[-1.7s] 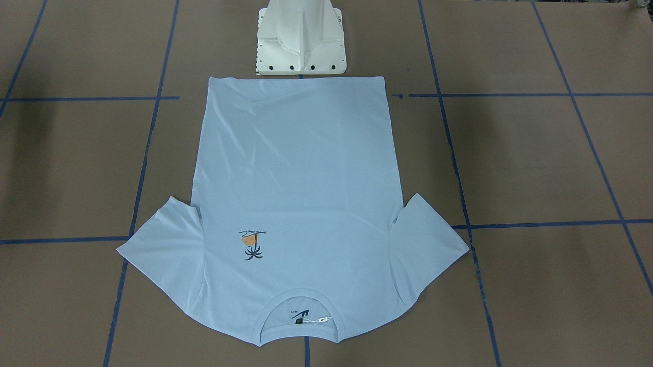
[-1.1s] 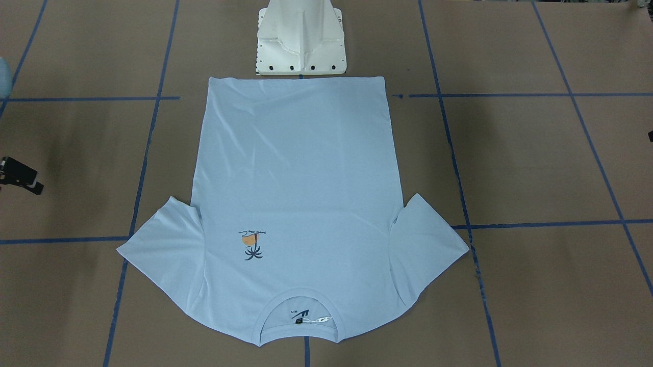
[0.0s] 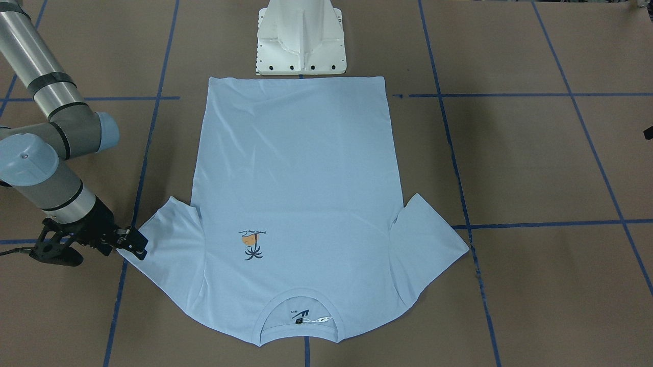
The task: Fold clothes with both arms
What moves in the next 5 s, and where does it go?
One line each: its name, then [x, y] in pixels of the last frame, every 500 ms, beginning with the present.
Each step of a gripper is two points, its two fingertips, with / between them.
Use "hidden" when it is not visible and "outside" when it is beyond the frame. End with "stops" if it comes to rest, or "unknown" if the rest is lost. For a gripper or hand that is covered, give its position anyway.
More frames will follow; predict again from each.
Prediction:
robot's left gripper: outside/[647, 137] outside/[647, 137] outside/[646, 137] outside/[645, 136] outside/[643, 137] [635, 175]/[601, 162] [528, 225]/[495, 221] [481, 243]/[449, 243] [466, 247]/[446, 247] [440, 250]/[438, 250] [379, 229]/[378, 229]
robot's right gripper: [144, 257]/[112, 253] [135, 255]/[117, 253] [140, 243]/[140, 243] [210, 258]/[209, 258] [271, 258]/[262, 256] [300, 219]/[268, 218] [245, 174]/[213, 177] [230, 163]/[199, 167] [228, 164]/[197, 168] [226, 166]/[195, 169] [223, 167]/[192, 170]

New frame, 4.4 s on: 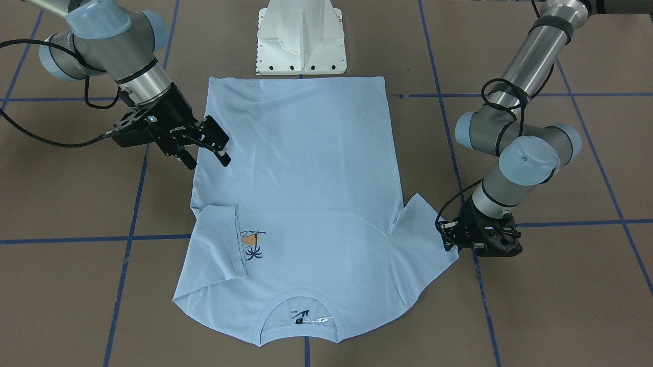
robot's left gripper: [447, 250]/[440, 250] [392, 232]/[391, 232] [348, 239]/[347, 240] [333, 220]/[313, 222] [337, 152]/[311, 150] [345, 143]/[319, 141] [346, 142]/[320, 139] [346, 142]/[320, 140] [342, 135]/[316, 134] [351, 85]/[328, 87] [381, 72]/[361, 78]
robot's right gripper: [226, 166]/[195, 169] [224, 167]/[193, 170] [221, 169]/[190, 171] [225, 164]/[195, 166] [241, 121]/[212, 118] [236, 92]/[211, 86] [230, 87]/[206, 81] [222, 87]/[210, 84] [212, 81]/[212, 81] stops

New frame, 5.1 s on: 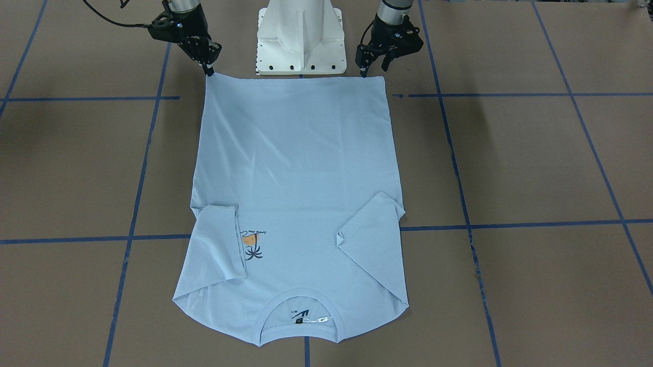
light blue T-shirt: [295, 211] [295, 211] [295, 211] [295, 211] [295, 211] [295, 211] [292, 207] [289, 202] [286, 197] [287, 210] [290, 228]
robot's left gripper: [385, 72]/[365, 78] [387, 73]/[370, 78] [387, 75]/[371, 80] [386, 76]/[372, 81] [386, 77]/[373, 81] [385, 79]/[374, 82] [377, 80]/[374, 81] [367, 78]/[367, 78] [363, 54]/[363, 54] [366, 97]/[365, 97] [395, 197]/[395, 197]
robot's right gripper: [211, 76]/[211, 76] [211, 76]/[211, 76] [210, 77]/[209, 76] [209, 76]/[209, 76] [209, 76]/[209, 76] [210, 76]/[209, 76] [209, 76]/[208, 76] [205, 76]/[205, 75] [192, 62]/[192, 62] [185, 98]/[185, 98] [173, 217]/[172, 217]

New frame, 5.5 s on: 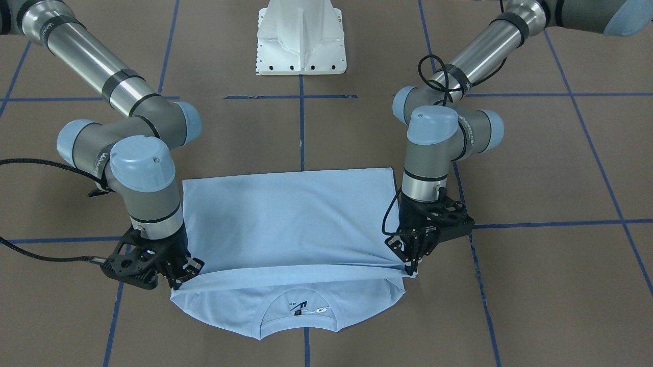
light blue T-shirt: [292, 248] [293, 253] [293, 255] [293, 255] [293, 255] [287, 248] [254, 208] [231, 162] [223, 126] stops
robot's left gripper: [410, 273]/[410, 273] [415, 285]/[407, 287] [414, 273]/[397, 275] [417, 259]/[401, 261] [420, 257]/[403, 259] [420, 256]/[403, 259] [414, 252]/[397, 254] [384, 208]/[368, 208] [351, 148]/[335, 150] [345, 136]/[328, 139] [344, 139]/[330, 142]
robot's right gripper: [177, 285]/[176, 285] [181, 303]/[180, 302] [193, 248]/[165, 242] [193, 190]/[167, 179] [205, 199]/[182, 187] [190, 194]/[187, 192] [168, 144]/[168, 143] [185, 51]/[184, 51] [197, 21]/[196, 20] [204, 25]/[188, 19] [207, 30]/[179, 19]

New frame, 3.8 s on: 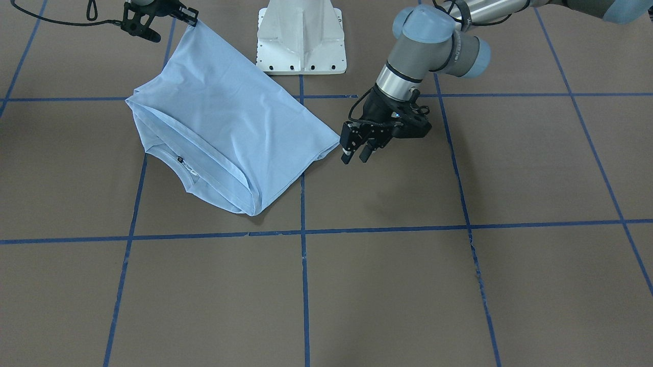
light blue T-shirt: [223, 125] [223, 126] [223, 126] [223, 126] [223, 126] [231, 140] [251, 169] [270, 199] [279, 213] [280, 218] [281, 218]
robot's left gripper: [361, 163]/[344, 164] [345, 137]/[328, 139] [345, 138]/[329, 141] [343, 140]/[331, 142] [336, 142]/[334, 143] [332, 142]/[331, 142] [345, 188]/[344, 188] [346, 270]/[346, 270] [346, 305]/[345, 305] [341, 284]/[330, 287] [363, 250]/[351, 252]
robot's right gripper: [196, 24]/[195, 23] [200, 22]/[192, 19] [207, 29]/[179, 18] [206, 32]/[178, 21] [205, 34]/[177, 23] [204, 36]/[176, 25] [201, 41]/[174, 29] [198, 48]/[172, 36] [213, 83]/[189, 70] [225, 118]/[202, 107] [237, 127]/[212, 118]

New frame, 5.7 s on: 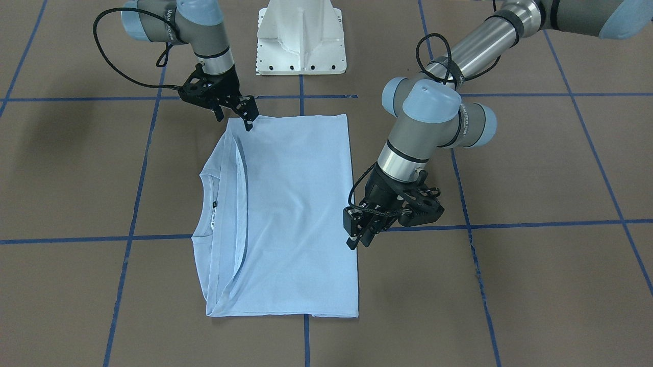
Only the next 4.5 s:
robot's left gripper: [363, 246]/[350, 248] [360, 243]/[347, 246] [359, 243]/[346, 245] [360, 243]/[346, 245] [358, 242]/[345, 244] [359, 241]/[346, 243] [358, 237]/[345, 239] [349, 186]/[335, 188] [342, 140]/[328, 144] [340, 117]/[326, 122]
robot's right gripper: [249, 130]/[223, 121] [245, 134]/[222, 126] [238, 135]/[226, 130] [238, 135]/[224, 130] [232, 134]/[227, 132] [229, 134]/[228, 133] [229, 130]/[228, 129] [225, 123]/[224, 123] [222, 119]/[221, 119] [222, 119]/[221, 119]

